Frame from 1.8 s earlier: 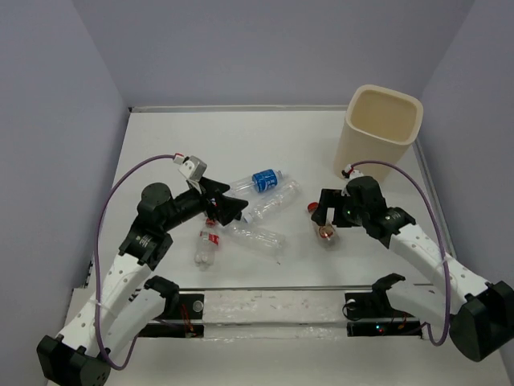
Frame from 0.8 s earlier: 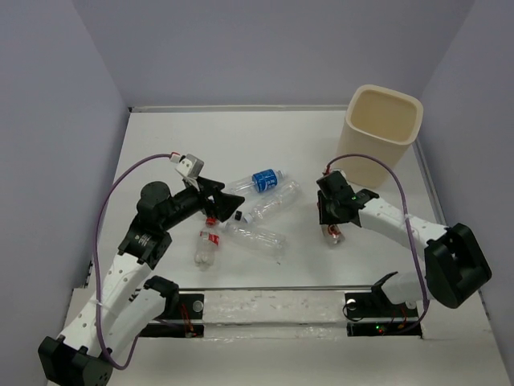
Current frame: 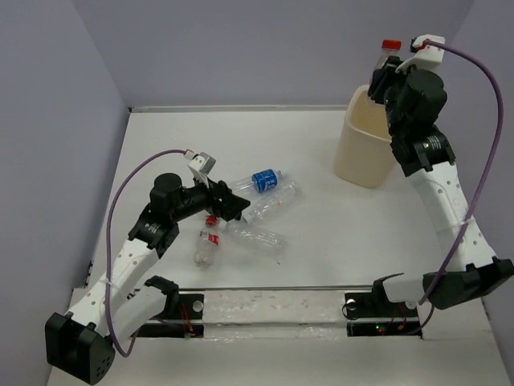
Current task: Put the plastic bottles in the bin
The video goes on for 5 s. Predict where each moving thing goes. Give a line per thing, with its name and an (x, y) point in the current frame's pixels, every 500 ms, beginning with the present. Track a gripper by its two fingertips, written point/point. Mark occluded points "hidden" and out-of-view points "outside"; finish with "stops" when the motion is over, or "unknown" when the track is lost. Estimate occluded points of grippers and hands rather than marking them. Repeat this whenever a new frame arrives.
clear unlabelled bottle: (272, 202) (272, 202) (272, 202) (272, 204) (276, 205) (313, 153) (364, 89) (373, 91) (383, 130) hidden hidden
robot's left gripper: (232, 190)/(249, 201) (265, 182)/(286, 197) (277, 179)/(297, 197) (283, 186)/(298, 203) (288, 191)/(298, 201) (319, 143)/(331, 154) (369, 44)/(384, 56) (370, 74)/(384, 80) (363, 74)/(386, 86) (260, 90)/(289, 99) (195, 165)/(226, 168)
robot's right gripper: (379, 70)/(389, 72) (371, 95)/(401, 100) (361, 142)/(385, 143) (349, 171)/(369, 171) (348, 174)/(367, 173) (358, 181)/(375, 180) (340, 209)/(351, 210) (334, 212)/(343, 212) (320, 214)/(334, 214) (283, 202)/(303, 202) (271, 173)/(290, 186)

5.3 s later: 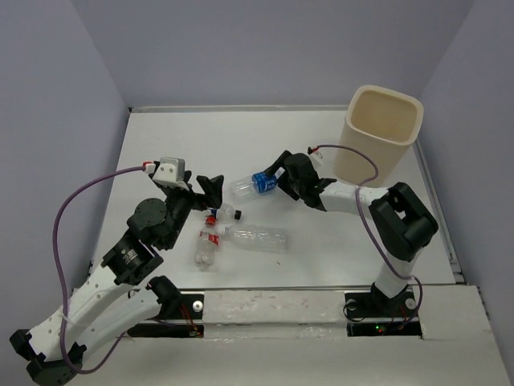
blue-label bottle with white cap: (255, 183) (257, 177) (258, 172) (329, 125) (390, 106) (370, 129) stops
clear unlabelled bottle: (255, 237) (256, 236) (256, 236) (256, 236) (256, 236) (256, 237) (260, 232) (271, 216) (282, 199) (381, 79) (387, 112)
robot's left gripper: (193, 171)/(223, 176) (195, 171)/(225, 180) (197, 171)/(226, 179) (198, 172)/(228, 179) (197, 174)/(227, 178) (189, 179)/(217, 173) (182, 191)/(207, 178) (190, 203)/(211, 188) (193, 207)/(213, 190) stops
robot's right gripper: (266, 171)/(284, 185) (256, 168)/(272, 182) (264, 157)/(276, 167) (338, 71)/(356, 80) (398, 84)/(427, 93) (310, 119)/(332, 113) (244, 235)/(254, 214) (248, 236)/(253, 225) (274, 202)/(286, 191) (382, 71)/(403, 72) (384, 80)/(410, 86)

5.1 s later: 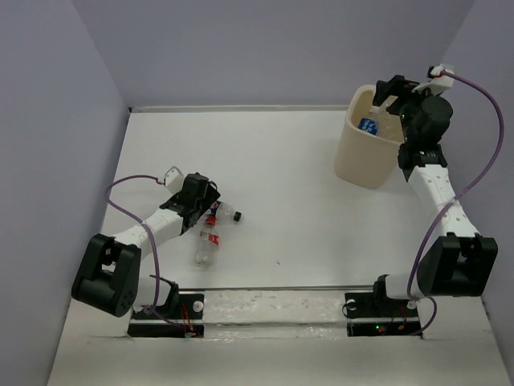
clear unlabelled bottle: (384, 125) (384, 137) (385, 140) (385, 140) (385, 140) (385, 140) hidden (385, 140) (385, 140) hidden hidden
red-label bottle with red cap: (207, 244) (207, 244) (207, 244) (206, 244) (215, 240) (260, 202) (344, 105) (376, 96) (387, 125) hidden (385, 129)
small dark-blue-label bottle with black cap: (217, 210) (217, 210) (215, 209) (211, 207) (204, 206) (208, 196) (233, 169) (282, 143) (329, 113) (371, 104) (376, 118)
robot's left gripper: (194, 210)/(213, 193) (196, 210)/(211, 195) (197, 209)/(210, 195) (190, 205)/(202, 191) (182, 212)/(192, 196) (186, 196)/(196, 182) (213, 167)/(227, 156) (261, 133)/(278, 127) (318, 92)/(338, 88) (348, 89)/(369, 86) (357, 99)/(384, 98)
robot's right gripper: (382, 80)/(409, 85) (300, 151)/(318, 150) (221, 239)/(242, 235) (202, 246)/(223, 244) (202, 247)/(211, 246) (251, 224)/(259, 223) (359, 95)/(369, 99) (380, 99)/(404, 112) (424, 114)/(424, 114) (392, 129)/(392, 129) (390, 132)/(390, 132)

